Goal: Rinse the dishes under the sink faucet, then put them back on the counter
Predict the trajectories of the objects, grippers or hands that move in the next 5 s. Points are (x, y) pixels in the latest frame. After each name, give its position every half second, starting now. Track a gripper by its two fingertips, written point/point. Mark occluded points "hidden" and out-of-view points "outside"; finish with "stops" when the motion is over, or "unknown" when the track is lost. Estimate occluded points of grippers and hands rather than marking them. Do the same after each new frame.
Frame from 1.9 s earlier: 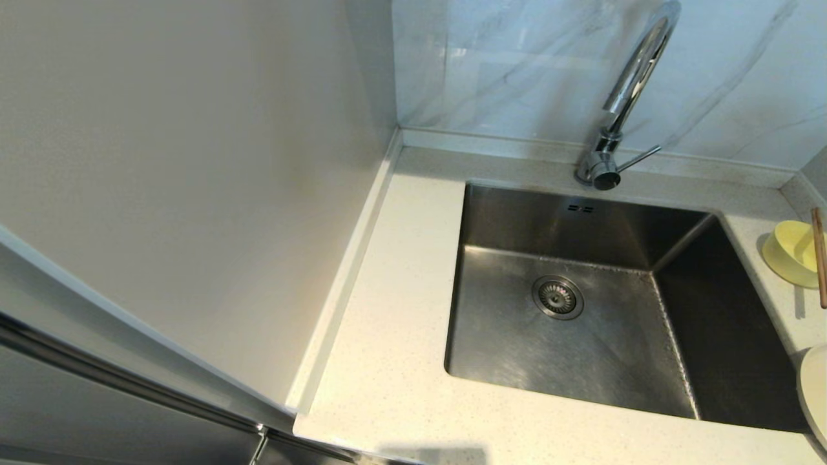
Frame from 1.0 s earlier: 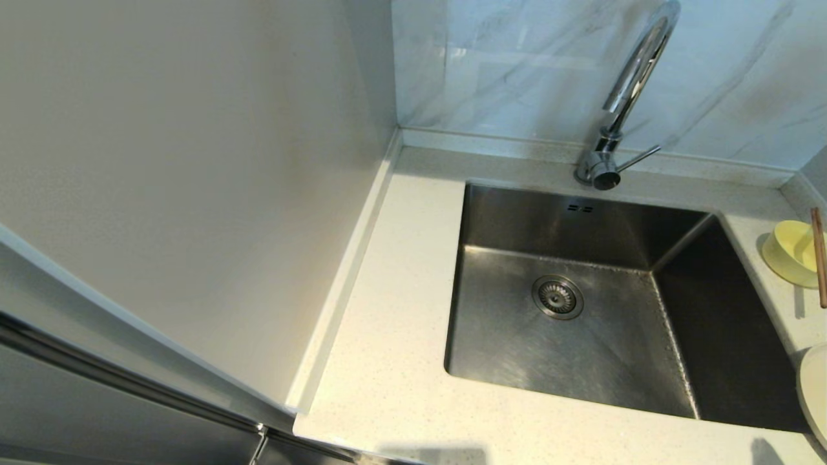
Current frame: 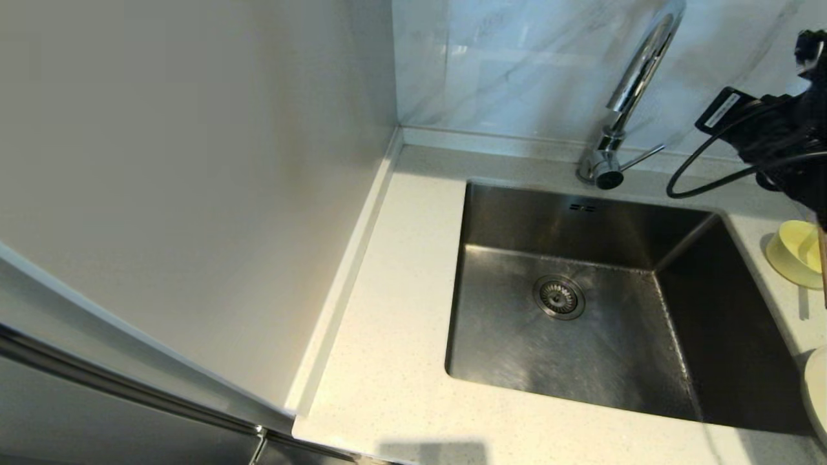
robot's right gripper: (721, 109)/(722, 110) (692, 130)/(693, 131) (680, 136)/(682, 136) (667, 137)/(668, 137) (662, 138)/(663, 139) (655, 145)/(656, 146) (650, 160)/(651, 161) (735, 144)/(737, 145) outside outside outside

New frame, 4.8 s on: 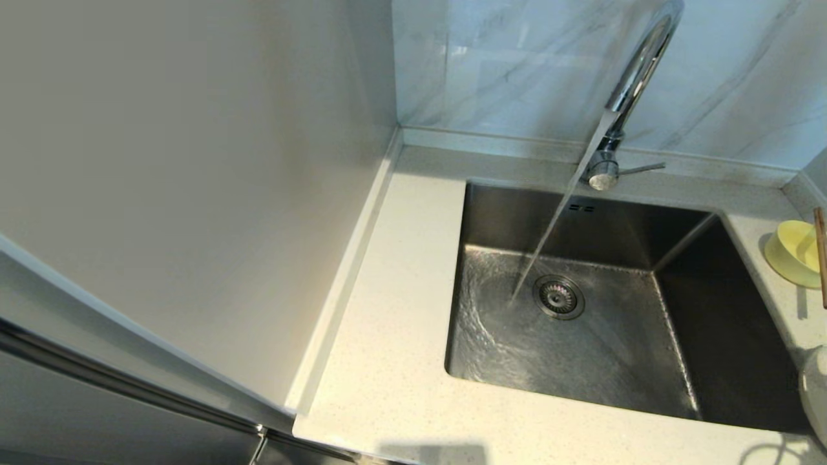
white plate: (819, 395) (819, 395) (819, 395) (819, 395) (819, 395) (815, 396) (795, 398) (772, 398) (698, 355) (636, 312) (598, 273)
robot's right gripper: outside outside (812, 398)/outside (774, 395)/outside (775, 401)/(823, 414) (798, 414)/(801, 415) (781, 414)/(783, 414) (743, 383)/(745, 383) (692, 344)/(694, 344) (611, 306)/(612, 305) (574, 269)/(575, 269)

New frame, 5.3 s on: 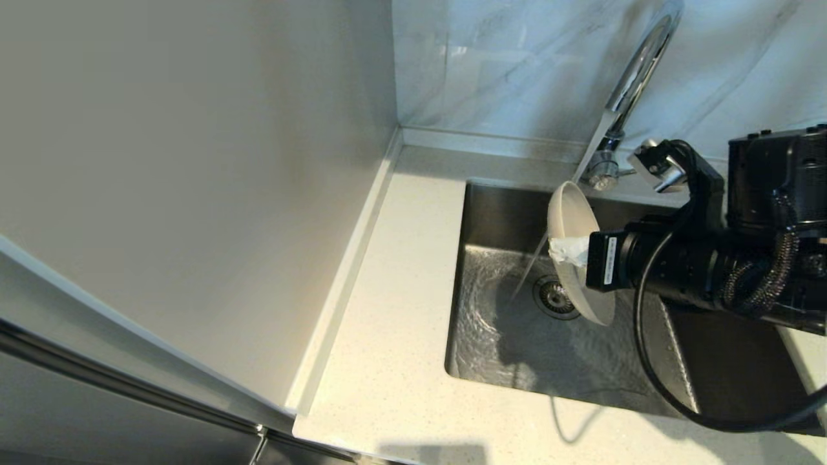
white plate: (581, 253) (582, 251) (583, 249) (606, 240) (646, 226) (672, 231) (677, 243) (705, 221) hidden hidden hidden
robot's right gripper: (556, 247)/(558, 247) (546, 239)/(547, 239) (543, 236)/(544, 236) (568, 240)/(570, 240) (596, 213)/(597, 214) (702, 167)/(702, 168) (734, 146)/(734, 148) (714, 191)/(714, 193) (778, 229)/(780, 230) outside outside

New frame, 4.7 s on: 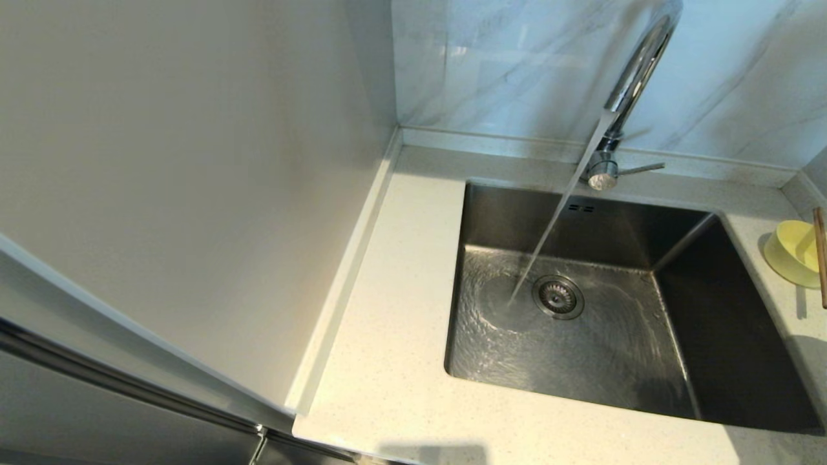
white plate: hidden hidden (823, 387) (824, 393) (820, 402) stops
robot's right gripper: outside (826, 409)/outside (817, 415)/(820, 415) (817, 418)/(826, 418) (793, 410)/outside (808, 354)/outside outside (819, 212)/outside (821, 209)/outside (802, 221)/outside (812, 227)/outside

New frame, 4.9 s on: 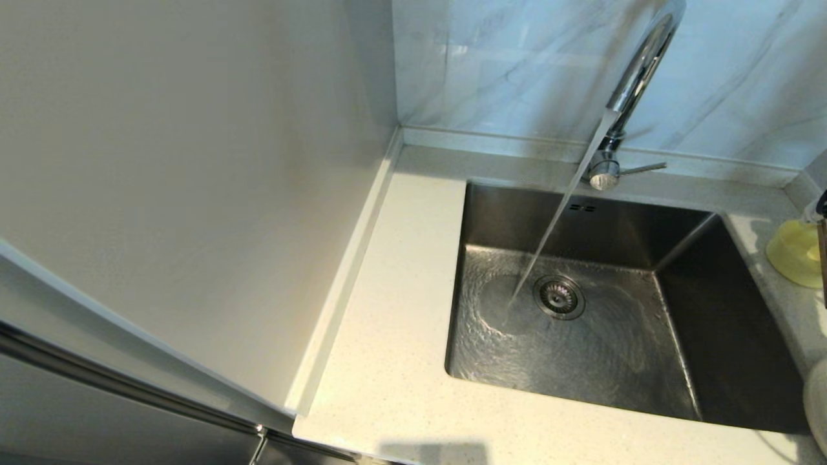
wooden chopsticks: (821, 257) (821, 257) (821, 257) (821, 257) (821, 257) (821, 257) (821, 254) hidden hidden (790, 254) (723, 251)
robot's right gripper: (809, 226)/outside (809, 233)/outside (793, 235)/outside (788, 236)/outside (785, 237)/outside (784, 238)/outside (809, 249)/(826, 255) (815, 249)/(824, 251) outside (774, 259)/(783, 261) (701, 266)/(709, 266)

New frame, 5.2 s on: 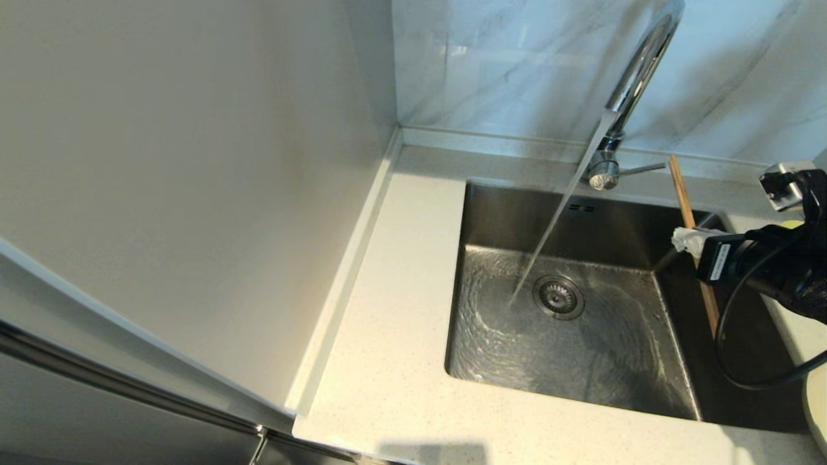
wooden chopsticks: (696, 249) (641, 242) (608, 255) (595, 255) (594, 253) (646, 257) (707, 260) (761, 267) (814, 194) hidden hidden
robot's right gripper: (679, 238)/(686, 238) (628, 234)/(635, 233) (593, 245)/(601, 245) (583, 245)/(590, 244) (583, 241)/(590, 240) (612, 256)/(620, 256) (720, 198)/(730, 196) (739, 258)/(749, 256) outside outside outside

